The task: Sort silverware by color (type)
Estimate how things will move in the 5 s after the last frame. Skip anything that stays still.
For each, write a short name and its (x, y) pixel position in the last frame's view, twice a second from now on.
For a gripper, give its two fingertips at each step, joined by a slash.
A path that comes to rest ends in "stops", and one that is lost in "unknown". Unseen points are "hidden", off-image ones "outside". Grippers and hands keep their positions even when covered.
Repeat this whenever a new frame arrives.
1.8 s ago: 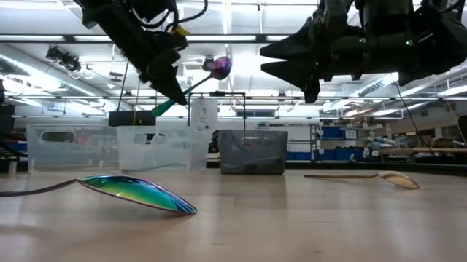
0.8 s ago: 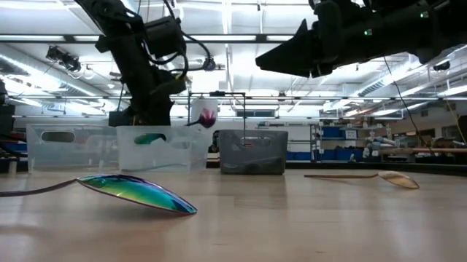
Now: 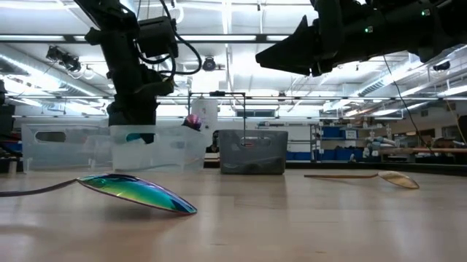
iridescent spoon with green handle: (165, 130) (152, 166) stops
large iridescent spoon: (99, 191) (99, 191) (99, 191) (99, 191) (99, 191) (99, 191) (99, 191) (99, 191) (99, 191) (104, 189) (102, 179)
robot's left gripper: (150, 142)/(150, 141) (149, 140)/(153, 139) (177, 85)/(174, 81) (130, 112)/(115, 106) (100, 123)/(74, 115) (110, 110)/(57, 83) (91, 137)/(31, 126) (85, 180)/(20, 188) (86, 183)/(35, 189) (99, 199)/(68, 210) (114, 194)/(111, 197)
robot's right gripper: (257, 59)/(261, 64) (257, 60)/(261, 64) (259, 53)/(262, 58) (257, 47)/(259, 54) (257, 49)/(259, 55) (257, 51)/(259, 57) (257, 51)/(260, 56) (255, 56)/(258, 61) stops

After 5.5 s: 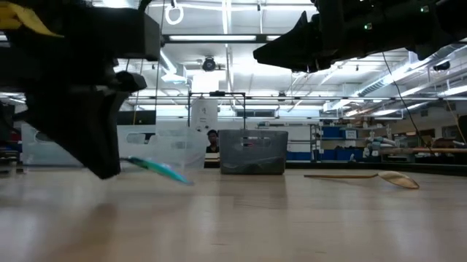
large iridescent spoon: (97, 167) (91, 127) (89, 90) (121, 91) (152, 100) (165, 111) (169, 119) (166, 134) (164, 140) stops
robot's left gripper: (112, 175)/(109, 177) (110, 136)/(107, 137) (116, 95)/(114, 95) (130, 84)/(130, 85) (152, 104)/(153, 105) (175, 115)/(176, 116) (172, 121)/(172, 122) (171, 137)/(172, 138) (173, 143)/(175, 143) (176, 124)/(182, 123) (149, 120)/(151, 121)
robot's right gripper: (254, 56)/(258, 60) (254, 56)/(258, 60) (255, 56)/(258, 61) (254, 55)/(257, 60) (255, 55)/(258, 60) (273, 32)/(277, 36) (278, 33)/(281, 36) stops

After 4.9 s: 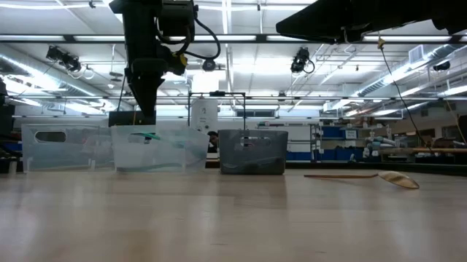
large iridescent spoon: (165, 141) (165, 141) (159, 147) (153, 153) (150, 156) stops
gold spoon: (366, 178) (366, 178) (366, 178) (366, 178) (366, 178) (366, 178) (368, 178) (372, 178) (367, 172) (348, 154) (320, 131)
robot's left gripper: (147, 116)/(150, 116) (143, 136)/(146, 134) (156, 132)/(160, 125) (148, 96)/(147, 88) (142, 67)/(138, 55) (168, 48)/(165, 39) (181, 42)/(181, 33) (182, 43)/(182, 35) (182, 43)/(181, 35) (186, 39)/(182, 32) (207, 83)/(200, 91)
robot's right gripper: (277, 30)/(281, 34) (275, 30)/(279, 34) (275, 30)/(279, 34) (276, 32)/(279, 36) (286, 96)/(290, 97) (336, 149)/(339, 150) (368, 173)/(370, 172) (382, 185)/(382, 184) (386, 184)/(386, 184) (362, 164)/(362, 164) (324, 130)/(324, 131)

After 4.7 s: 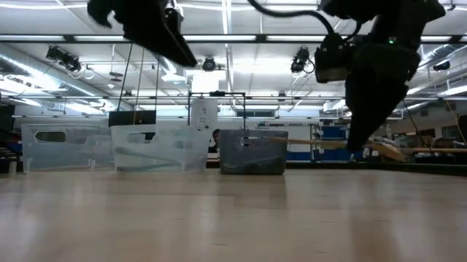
gold spoon: (337, 146) (308, 122) (290, 114) (284, 105) (282, 101) (273, 105) (229, 112) (190, 71) (153, 65) (127, 85) (108, 110)
robot's left gripper: (194, 62)/(188, 62) (213, 86)/(204, 97) (226, 82)/(215, 100) (235, 85)/(226, 103) (233, 91)/(230, 96) (232, 95)/(231, 97) (185, 109)/(184, 111) (148, 73)/(148, 74) (114, 78)/(114, 79) (97, 98)/(98, 98) (71, 116)/(72, 116)
robot's right gripper: (351, 152)/(351, 152) (317, 126)/(317, 127) (302, 118)/(302, 119) (291, 107)/(292, 109) (287, 103)/(287, 105) (274, 88)/(275, 96) (280, 63)/(282, 70) (282, 79)/(284, 85) (274, 81)/(276, 87) stops

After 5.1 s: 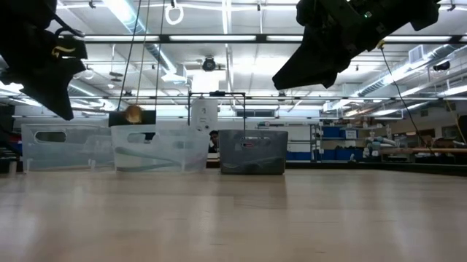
gold spoon: (104, 115) (82, 138) (63, 158) (58, 166) stops
clear plastic bin: (72, 148) (72, 148) (61, 147) stops
robot's left gripper: (70, 117)/(71, 117) (61, 131)/(62, 131) (50, 142)/(51, 143) (53, 138)/(57, 142) (101, 90)/(101, 93) (17, 95)/outside outside outside outside outside outside
robot's right gripper: (274, 81)/(276, 87) (274, 81)/(276, 87) (274, 81)/(276, 87) (274, 81)/(276, 87) (275, 82)/(276, 87) (275, 82)/(276, 87) (257, 63)/(259, 68) (251, 59)/(254, 64) (247, 59)/(249, 63) stops

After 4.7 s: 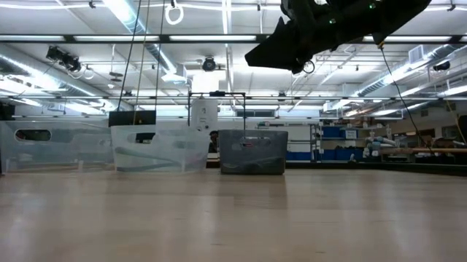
slender gold spoon: hidden hidden hidden hidden (48, 87) (74, 82) (86, 81) (97, 83) (103, 92) (151, 94) (173, 87)
robot's left gripper: outside outside outside outside (67, 86)/(67, 86) (99, 71)/(100, 71) (108, 73)/(109, 74) (122, 75)/(122, 75) (127, 87)/(127, 88) (178, 94)/(178, 94) (194, 96)/(194, 96)
robot's right gripper: (246, 58)/(248, 63) (246, 58)/(248, 63) (246, 58)/(248, 63) (247, 58)/(249, 64) (251, 60)/(251, 66) (252, 61)/(252, 67) (253, 63)/(253, 69) (253, 64)/(253, 69) (253, 63)/(253, 69) (255, 63)/(255, 69) (258, 64)/(258, 69)

